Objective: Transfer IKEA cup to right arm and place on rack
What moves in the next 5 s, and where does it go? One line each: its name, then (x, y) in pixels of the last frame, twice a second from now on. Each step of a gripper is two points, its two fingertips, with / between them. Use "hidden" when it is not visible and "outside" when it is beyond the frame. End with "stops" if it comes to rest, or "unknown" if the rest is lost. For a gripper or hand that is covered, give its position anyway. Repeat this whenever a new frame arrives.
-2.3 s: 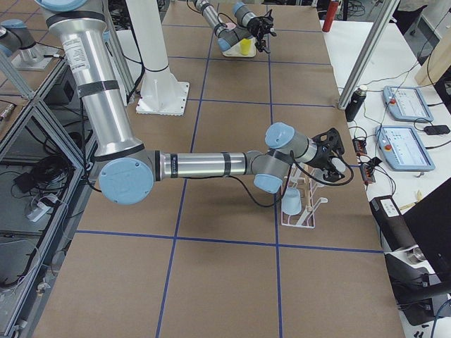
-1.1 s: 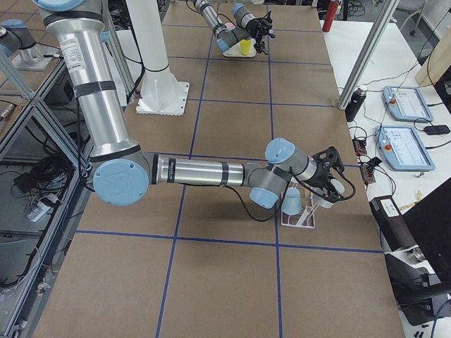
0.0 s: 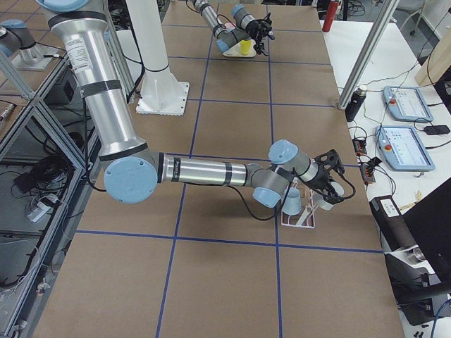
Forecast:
white cup: (330, 196) (329, 198) (325, 202) (321, 206) stops
robot's left gripper: (267, 55)/(273, 40) (267, 55)/(272, 40) (267, 55)/(272, 40) (267, 55)/(272, 40) (267, 50)/(272, 35) (259, 36)/(262, 26) (249, 23)/(249, 20) (244, 24)/(241, 25) (244, 31)/(240, 34) (243, 36)/(240, 39) (245, 38)/(241, 41)
robot's right gripper: (336, 186)/(341, 200) (334, 188)/(339, 202) (333, 190)/(338, 204) (331, 187)/(338, 207) (334, 174)/(341, 194) (332, 143)/(336, 165) (319, 109)/(319, 133) (306, 90)/(304, 112) (297, 79)/(294, 100) (294, 74)/(291, 95) (294, 73)/(290, 94)

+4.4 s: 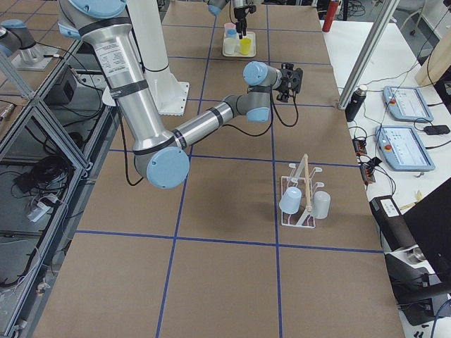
yellow cup: (245, 46) (246, 46) (247, 46) (247, 46) (247, 46) (247, 46) (248, 46) (248, 46) (249, 45) (258, 36) (271, 29)
robot's left gripper: (243, 36)/(240, 39) (244, 37)/(241, 40) (246, 36)/(242, 39) (248, 34)/(244, 37) (251, 36)/(248, 39) (251, 37)/(248, 40) (251, 38)/(248, 42) (250, 40)/(248, 43) (249, 41)/(249, 41) (258, 30)/(258, 30) (275, 23)/(275, 23)

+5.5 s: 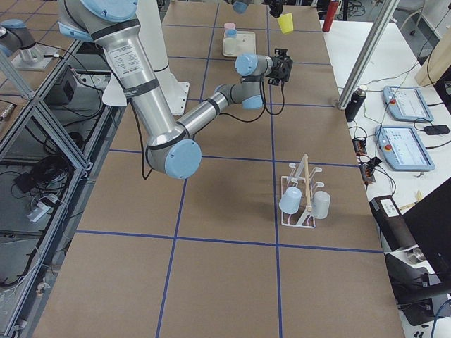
yellow cup: (285, 23) (284, 19) (282, 18) (280, 23) (279, 27) (278, 31) (277, 35) (276, 36) (274, 37) stops
robot's left gripper: (282, 22)/(282, 22) (283, 22)/(283, 21) (277, 22)/(277, 22) (274, 29)/(274, 29) (274, 34)/(274, 34) (272, 37)/(273, 36) (269, 39)/(270, 39) (268, 41)/(269, 41) (267, 42)/(267, 42) stops
robot's right gripper: (288, 58)/(283, 78) (283, 39)/(278, 58) (282, 27)/(276, 46) (279, 24)/(273, 43) (278, 25)/(272, 44) stops

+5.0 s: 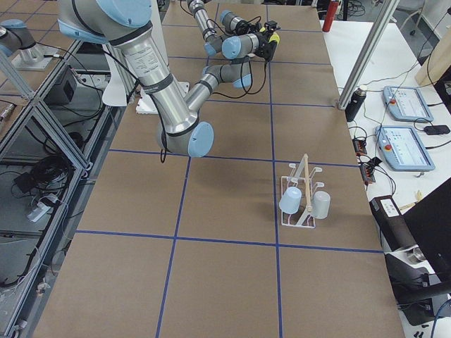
yellow cup: (271, 37) (272, 37) (277, 52) (286, 77) (296, 102) (296, 129) (294, 156) (294, 169) (295, 174) stops
robot's left gripper: (263, 43)/(264, 42) (261, 45)/(264, 39) (256, 49)/(265, 31) (257, 51)/(263, 34) (262, 52)/(266, 37) (260, 51)/(263, 39) stops
robot's right gripper: (279, 28)/(272, 46) (279, 32)/(275, 46) (288, 32)/(283, 45) (302, 46)/(299, 61) (304, 92)/(304, 107) (308, 131)/(308, 144) (305, 150)/(305, 163) (306, 163)/(305, 176) (306, 168)/(306, 181) stops

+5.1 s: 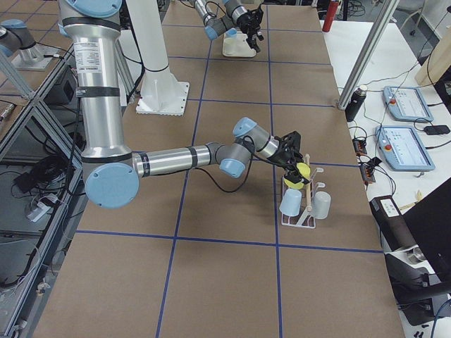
yellow cup: (297, 176) (294, 182) (292, 186) stops
robot's left gripper: (259, 51)/(262, 40) (259, 51)/(262, 40) (258, 50)/(261, 39) (256, 37)/(257, 32) (251, 20)/(248, 21) (244, 11)/(238, 16) (241, 13)/(234, 19) (239, 15)/(232, 20) (238, 16)/(231, 21) (237, 17)/(230, 22) (235, 20)/(228, 25)
robot's right gripper: (308, 170)/(308, 183) (306, 170)/(305, 187) (307, 158)/(307, 175) (304, 134)/(304, 152) (296, 108)/(296, 128) (289, 86)/(288, 106) (284, 76)/(282, 96) stops

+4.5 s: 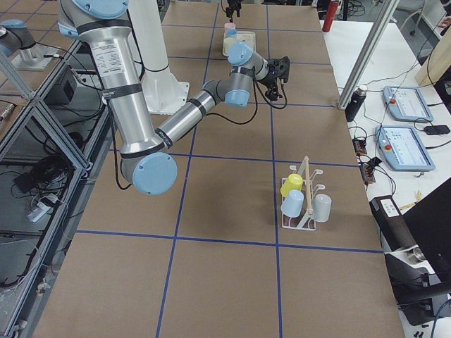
pink cup: (230, 30) (230, 30) (230, 30) (230, 30) (234, 25) (246, 18) (262, 11) (268, 16) (273, 20) (276, 23) (277, 25)
robot's left gripper: (237, 17)/(230, 22) (235, 20)/(228, 25) (234, 23)/(228, 27) (231, 27)/(229, 28) (234, 24)/(233, 24) (247, 11)/(247, 11) (262, 8)/(262, 9) (270, 11)/(270, 11) (272, 21)/(272, 20) (273, 30)/(273, 30) (272, 32)/(272, 31)
robot's right gripper: (283, 76)/(281, 96) (283, 77)/(280, 97) (283, 77)/(280, 97) (283, 77)/(280, 97) (283, 76)/(280, 96) (283, 75)/(280, 96) (283, 75)/(280, 95) (282, 72)/(280, 92) (277, 58)/(274, 78) (272, 45)/(269, 65) (272, 34)/(268, 55)

